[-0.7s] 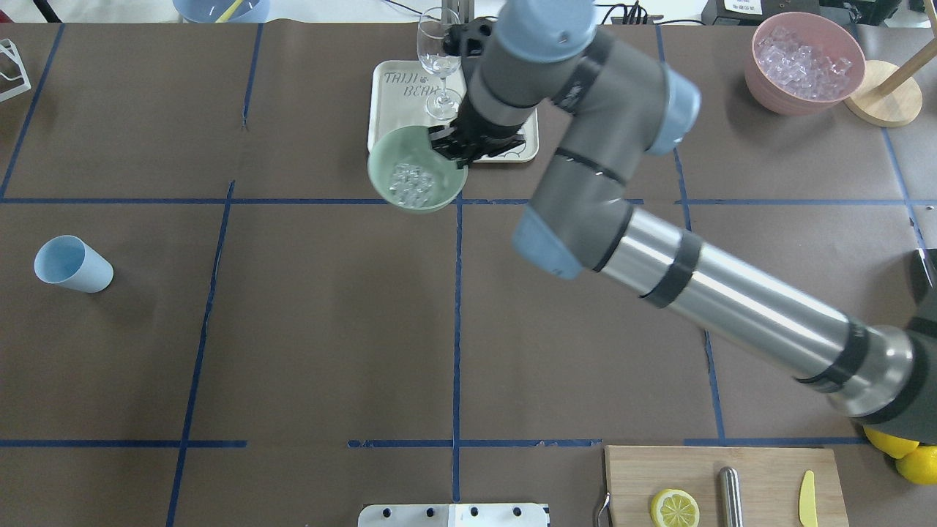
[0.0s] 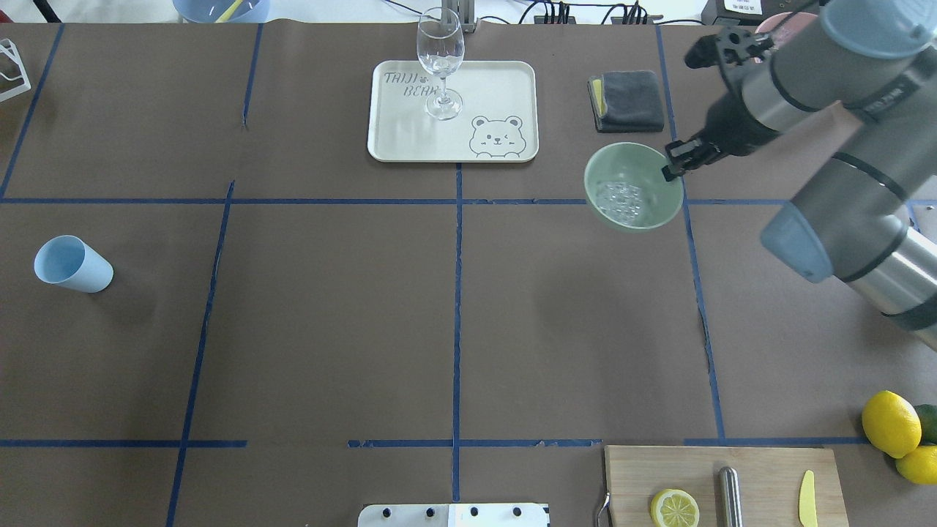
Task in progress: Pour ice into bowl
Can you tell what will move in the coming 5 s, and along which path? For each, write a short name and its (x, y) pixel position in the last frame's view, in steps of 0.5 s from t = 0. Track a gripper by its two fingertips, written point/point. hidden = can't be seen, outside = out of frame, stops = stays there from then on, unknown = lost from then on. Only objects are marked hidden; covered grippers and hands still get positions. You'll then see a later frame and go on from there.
green bowl with ice: (634, 187) (762, 258) (786, 276) stops
robot's right gripper: (712, 193)/(714, 192) (798, 248)/(800, 248) (809, 260)/(811, 259) (810, 249)/(839, 235) (907, 205)/outside outside outside outside outside outside outside

